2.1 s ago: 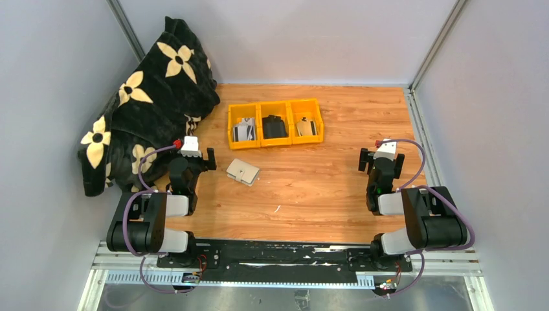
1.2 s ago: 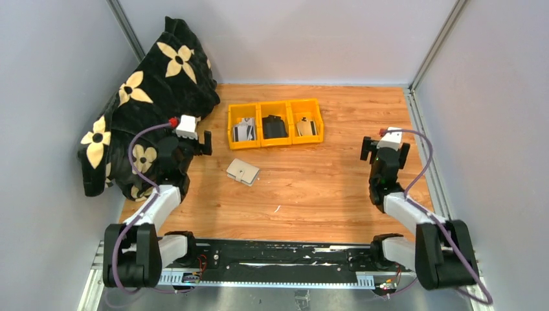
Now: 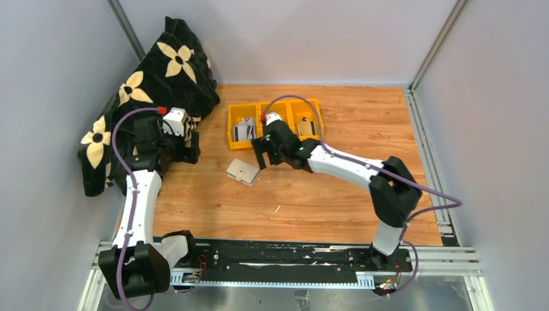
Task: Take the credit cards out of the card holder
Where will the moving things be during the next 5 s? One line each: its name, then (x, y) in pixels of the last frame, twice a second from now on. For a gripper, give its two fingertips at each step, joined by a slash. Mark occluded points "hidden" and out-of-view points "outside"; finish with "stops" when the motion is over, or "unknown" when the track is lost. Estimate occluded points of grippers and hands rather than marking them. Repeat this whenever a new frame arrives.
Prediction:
beige card holder: (243, 172) (243, 172) (243, 172) (240, 171) (234, 163) (228, 154) (225, 148) (224, 144) stops
robot's left gripper: (176, 144)/(200, 149) (183, 151)/(205, 158) (184, 150)/(206, 158) (184, 149)/(206, 157) (191, 142)/(211, 148) (207, 146)/(222, 143) (213, 141)/(222, 136) (213, 138)/(221, 133) (208, 140)/(220, 135) (212, 133)/(217, 129) (214, 132)/(215, 131)
robot's right gripper: (258, 160)/(279, 151) (243, 177)/(260, 164) (241, 183)/(256, 168) (240, 186)/(252, 171) (243, 183)/(254, 171) (231, 164)/(244, 153) (225, 160)/(238, 149) (224, 157)/(238, 147) (225, 153)/(239, 142) (222, 151)/(236, 140) (215, 156)/(233, 143)

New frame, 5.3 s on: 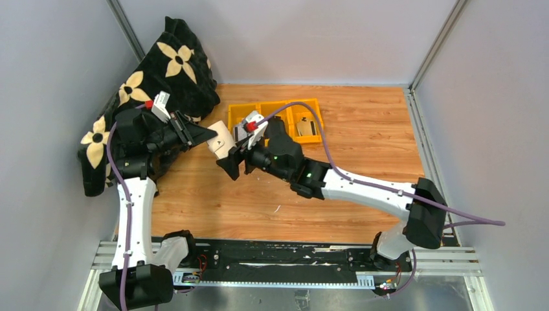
beige card holder: (221, 141) (223, 147) (224, 149) (223, 151) (222, 153) (221, 156) (216, 147) (213, 141) (214, 140) (212, 139) (210, 138)
robot's left gripper: (215, 133)/(216, 132) (218, 138)/(219, 139) (219, 139)/(219, 140) (219, 142)/(219, 143) (218, 141)/(221, 145) (221, 149)/(222, 151) (211, 137)/(214, 138) (211, 135)/(213, 134) (212, 135)/(214, 135) (211, 134)/(213, 134) (208, 132)/(210, 131)
robot's right gripper: (216, 162)/(234, 145) (230, 169)/(237, 156) (224, 168)/(225, 163) (227, 165)/(226, 164) (226, 166)/(226, 164) (229, 169)/(230, 166) (245, 156)/(253, 146) (209, 158)/(221, 146) (210, 158)/(222, 148) (208, 154)/(218, 148) (210, 146)/(210, 146)

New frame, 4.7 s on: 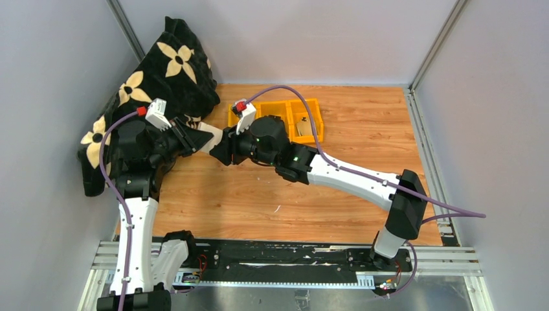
beige card holder: (211, 138) (209, 137) (216, 141) (222, 145) (225, 150) (226, 151) (230, 139) stops
robot's left gripper: (210, 134)/(213, 133) (208, 132)/(210, 132) (210, 133)/(212, 132) (219, 137)/(221, 137) (223, 143)/(224, 144) (223, 149)/(226, 152) (222, 158)/(228, 165) (213, 145)/(219, 147) (212, 141)/(216, 142) (211, 139)/(211, 139) (203, 132)/(203, 132)
robot's right gripper: (209, 152)/(216, 148) (208, 146)/(208, 146) (200, 168)/(208, 160) (233, 144)/(248, 129) (231, 156)/(235, 151) (236, 161)/(237, 160) (240, 143)/(240, 142) (241, 140)/(242, 139) (240, 142)/(241, 141) (240, 144)/(240, 143) (245, 147)/(251, 138)

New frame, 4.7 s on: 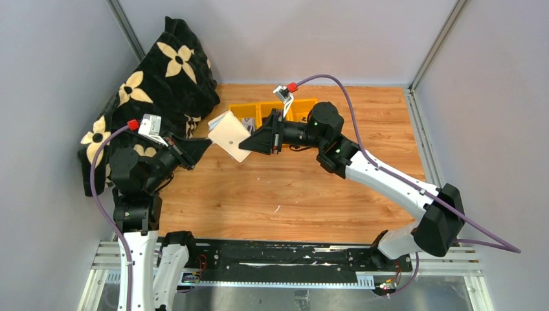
beige card holder: (230, 136) (230, 137) (230, 139) (230, 140) (230, 142) (230, 144) (230, 145) (230, 147) (230, 148) stops
robot's left gripper: (209, 139)/(209, 139) (201, 134)/(201, 134) (203, 150)/(203, 150) (205, 154)/(205, 154) (205, 156)/(206, 156) (201, 149)/(220, 176) (218, 163)/(223, 175) (223, 177)/(223, 177) (222, 155)/(222, 155) (223, 143)/(223, 143) (222, 137)/(222, 137)
robot's right gripper: (240, 145)/(241, 142) (248, 143)/(255, 132) (228, 184)/(234, 159) (206, 186)/(219, 161) (210, 165)/(210, 165) (243, 152)/(243, 152) (236, 178)/(236, 178) (230, 172)/(230, 172) (238, 188)/(235, 178) (240, 184)/(239, 179) (241, 164)/(242, 158)

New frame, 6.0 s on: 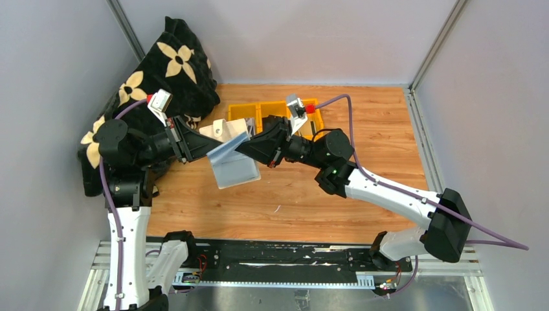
beige card holder: (230, 155) (236, 150) (234, 149) (228, 149) (228, 148) (227, 149) (221, 152) (216, 153) (216, 148) stops
robot's left gripper: (225, 145)/(225, 145) (216, 136)/(221, 146) (214, 152)/(220, 165) (210, 147)/(215, 153) (216, 144)/(216, 145) (216, 140)/(220, 149) (218, 145)/(218, 145) (216, 137)/(216, 137) (214, 132)/(214, 132) stops
robot's right gripper: (235, 146)/(235, 146) (246, 141)/(246, 141) (242, 143)/(242, 143) (229, 145)/(229, 145) (228, 144)/(228, 144) (229, 148)/(229, 148) (224, 160)/(223, 157) (239, 177)/(236, 172) (241, 176)/(240, 173) (235, 165)/(235, 163) (230, 151)/(230, 146)

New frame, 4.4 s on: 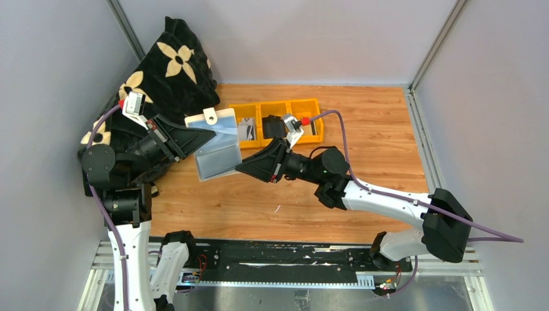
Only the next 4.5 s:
beige card holder: (215, 145) (216, 146) (216, 147) (224, 147) (232, 147) (228, 153) (222, 159) (226, 169) (231, 165) (234, 162)
robot's left gripper: (214, 131)/(214, 131) (214, 132)/(214, 132) (215, 135)/(215, 135) (217, 138)/(217, 140) (213, 135)/(216, 141) (211, 145)/(215, 151) (211, 148)/(211, 148) (219, 164)/(219, 164) (217, 160)/(223, 175) (222, 158)/(226, 167)
robot's right gripper: (236, 167)/(236, 165) (230, 153)/(230, 148) (225, 146)/(225, 140) (224, 140)/(224, 140) (240, 138)/(240, 138) (230, 144)/(230, 144) (224, 155)/(224, 151) (221, 163)/(221, 158) (225, 168)/(225, 168) (236, 147)/(236, 146)

